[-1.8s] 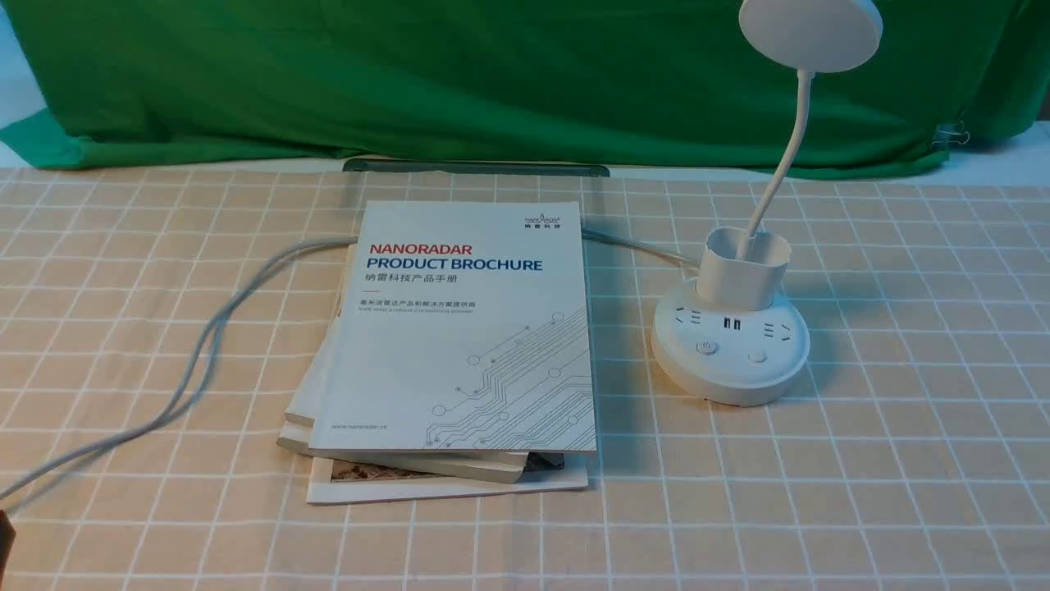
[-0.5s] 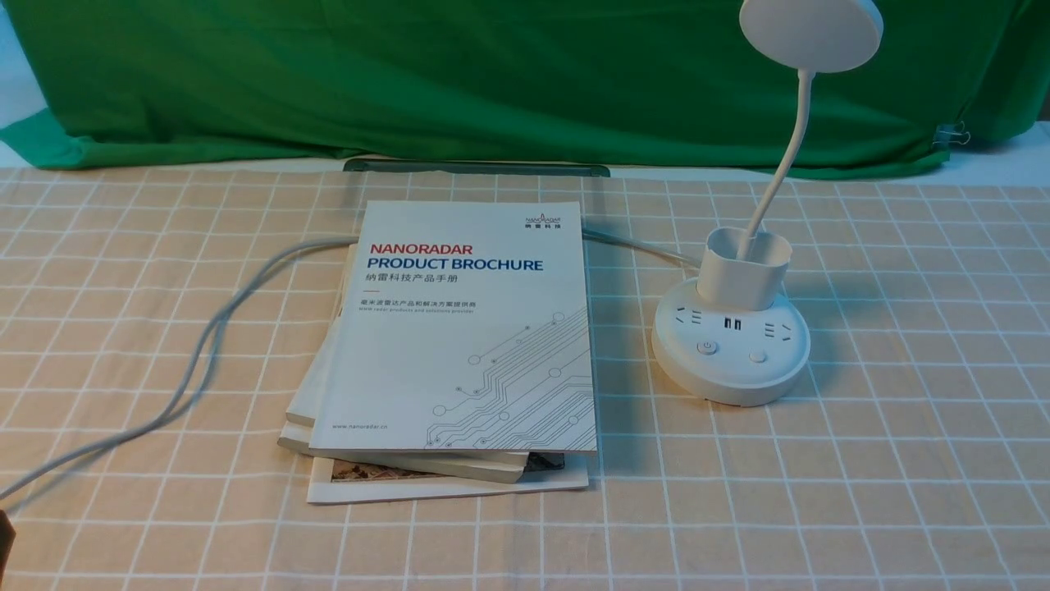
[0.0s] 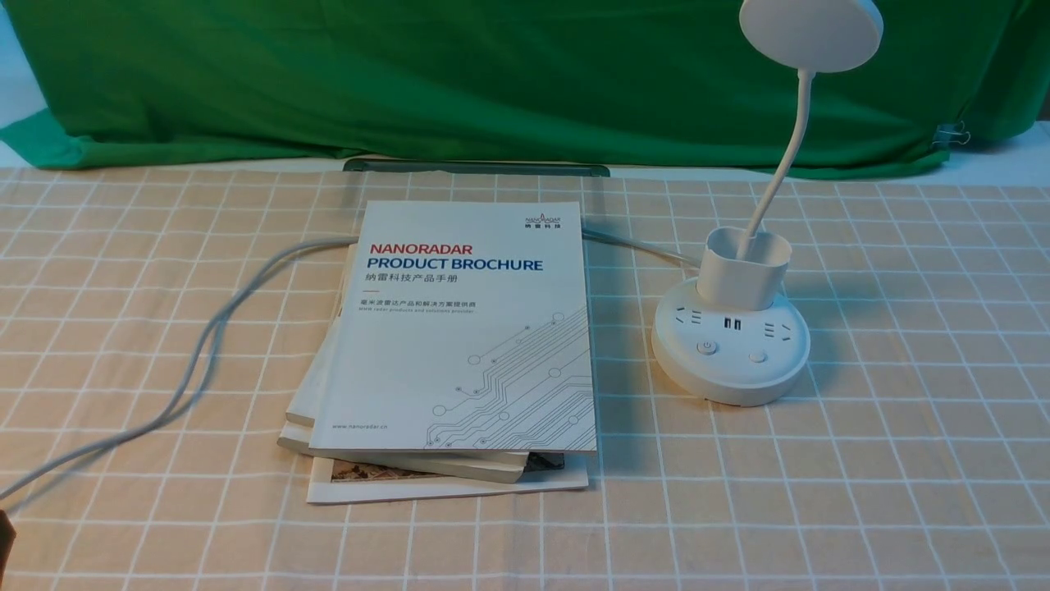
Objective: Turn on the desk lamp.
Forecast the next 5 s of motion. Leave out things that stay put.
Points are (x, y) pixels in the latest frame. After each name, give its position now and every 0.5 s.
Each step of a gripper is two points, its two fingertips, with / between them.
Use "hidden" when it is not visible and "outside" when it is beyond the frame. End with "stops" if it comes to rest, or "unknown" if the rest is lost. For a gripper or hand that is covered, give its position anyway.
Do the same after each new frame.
robot's right gripper: outside outside outside (877, 291)/(880, 290) (789, 318)/(792, 316) (772, 334)/(775, 333) (760, 349)/(763, 348) (754, 338)/(757, 337) stops

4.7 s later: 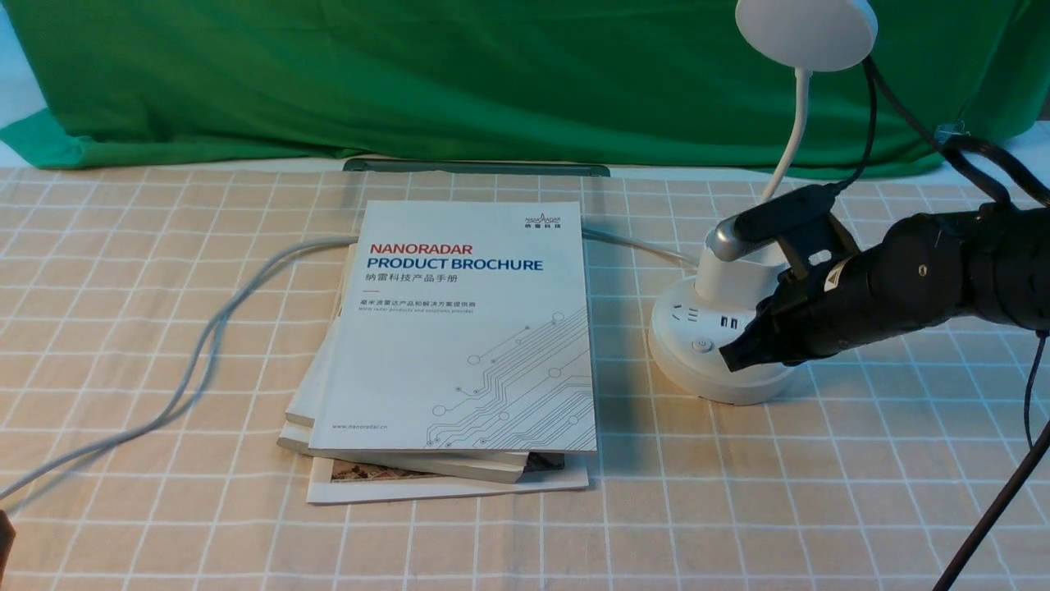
robot's right gripper: (759, 346)/(762, 344) (771, 339)/(774, 338) (770, 329)/(773, 328) (751, 346)/(754, 345) (751, 343)/(754, 342) (760, 337)/(763, 336) (752, 339)/(755, 337) (734, 341)/(737, 340) (771, 332)/(774, 331) (754, 347)/(757, 346) (754, 342)/(757, 341)

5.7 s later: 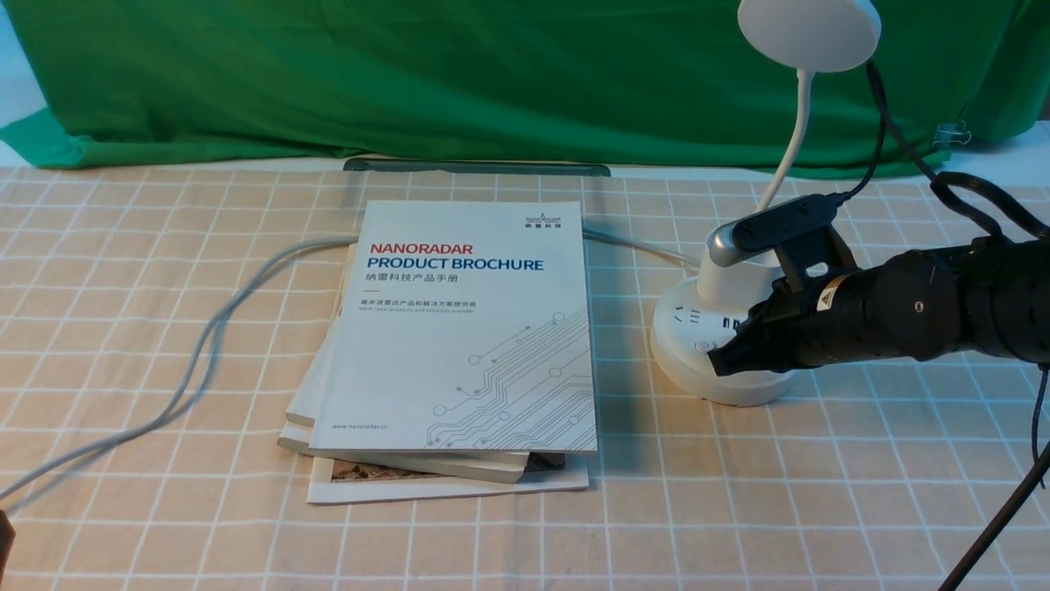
robot's right gripper: (748, 339)/(751, 338) (758, 299)/(761, 297) (768, 342)/(771, 341) (766, 354)/(769, 353) (763, 345)/(765, 343) (760, 349)/(762, 348) (763, 324)/(766, 323) (965, 206)/(971, 203) outside outside outside

